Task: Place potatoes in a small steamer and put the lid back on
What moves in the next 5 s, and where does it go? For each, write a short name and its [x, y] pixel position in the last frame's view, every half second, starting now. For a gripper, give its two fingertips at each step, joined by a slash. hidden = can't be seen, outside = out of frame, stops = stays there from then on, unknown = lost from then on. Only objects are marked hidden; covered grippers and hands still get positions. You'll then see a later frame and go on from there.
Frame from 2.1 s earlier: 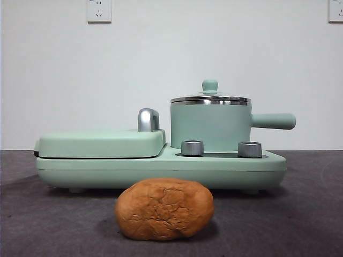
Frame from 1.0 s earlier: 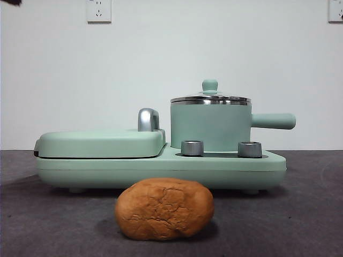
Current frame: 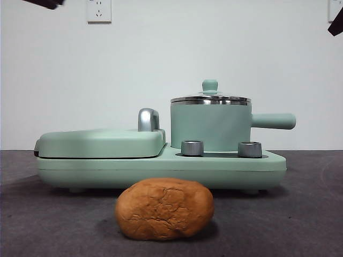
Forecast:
glass lid with green knob: [211, 95] [211, 95] [211, 95] [211, 95] [211, 95] [211, 95] [211, 94] [210, 93] [208, 79] [189, 46] [151, 32]
left gripper: [55, 8]/[63, 3] [117, 20]/[130, 14] [164, 45]/[179, 38] [199, 60]/[214, 54] [206, 79]/[221, 75] [211, 91]/[221, 88] [215, 89]/[221, 87] [215, 89]/[221, 87] [212, 72]/[218, 69] [193, 35]/[200, 31] [155, 16]/[162, 13]
right gripper: [329, 30]/[334, 35] [328, 30]/[333, 35] [328, 30]/[333, 35] [328, 30]/[333, 35] [327, 29]/[333, 35] [327, 29]/[333, 35] [327, 29]/[333, 35] [327, 29]/[333, 35] [327, 29]/[333, 35] [326, 29]/[333, 34] [320, 28]/[333, 30]

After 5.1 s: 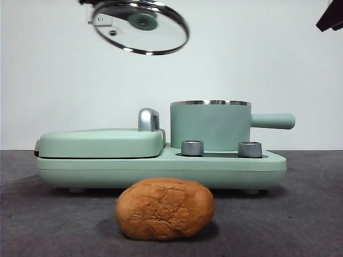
glass lid with green knob: [140, 28] [83, 29] [42, 25] [36, 20] [35, 21] [34, 23] stops
brown potato: [165, 209] [165, 209] [165, 209] [165, 209] [173, 208] [211, 144] [243, 40] [226, 41] [212, 81] [207, 99] hidden
left gripper: [144, 11]/[151, 8] [88, 10]/[97, 7] [44, 5]/[54, 3] [37, 0]/[47, 0] [36, 0]/[46, 0] [34, 1]/[45, 0] stops
right gripper: [318, 28]/[333, 29] [275, 53]/[288, 57] [213, 105]/[227, 108] [169, 170]/[189, 164] [163, 203]/[189, 191] [204, 138]/[236, 127] [234, 32]/[270, 26] [217, 34]/[246, 32] [204, 77]/[226, 72] [200, 104]/[218, 99] [199, 107]/[217, 106]

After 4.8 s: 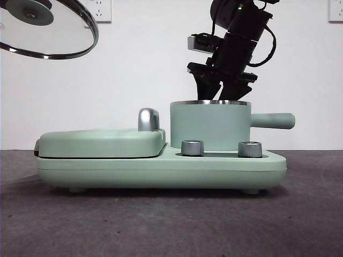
glass lid with green knob: [33, 23] [32, 23] [32, 23] [32, 23] [51, 16] [100, 12] [158, 37] [195, 58] [206, 81] [207, 86] [211, 90]
left gripper: [33, 2]/[44, 0] [33, 2]/[44, 0] [33, 2]/[44, 0] [33, 2]/[44, 0] [37, 0]/[48, 0] outside [163, 22]/[171, 18] [199, 47]/[206, 43] [210, 72]/[216, 69] [211, 78]/[218, 75] [215, 83]/[221, 80]
right gripper: [200, 113]/[215, 110] [196, 100]/[218, 101] [223, 9]/[248, 16] outside outside outside [333, 1]/[337, 3] [333, 1]/[338, 5] [334, 2]/[339, 7] stops

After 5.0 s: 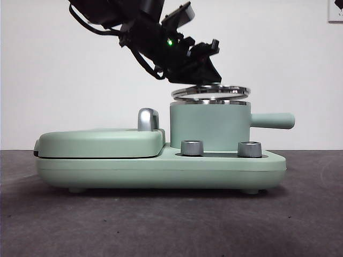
left gripper: [215, 83]/[221, 80] [216, 88]/[223, 85] [216, 88]/[223, 86] [213, 90]/[222, 87] [211, 90]/[222, 88] [205, 90]/[224, 88] [195, 62]/[218, 55] [170, 22]/[193, 10] [135, 13]/[158, 0] [94, 24]/[119, 0] [36, 19]/[61, 0]
right gripper: [335, 3]/[340, 9] [337, 6]/[342, 11] [340, 8]/[342, 13] [340, 9]/[342, 13] [341, 9]/[342, 14] outside outside outside outside outside outside

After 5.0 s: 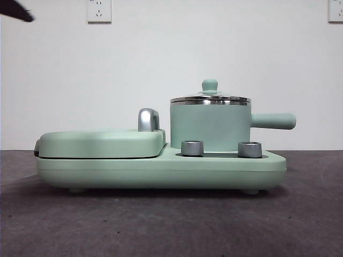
left gripper: [33, 19]/[59, 0] [0, 19]/[14, 1] outside outside outside outside outside outside outside outside outside

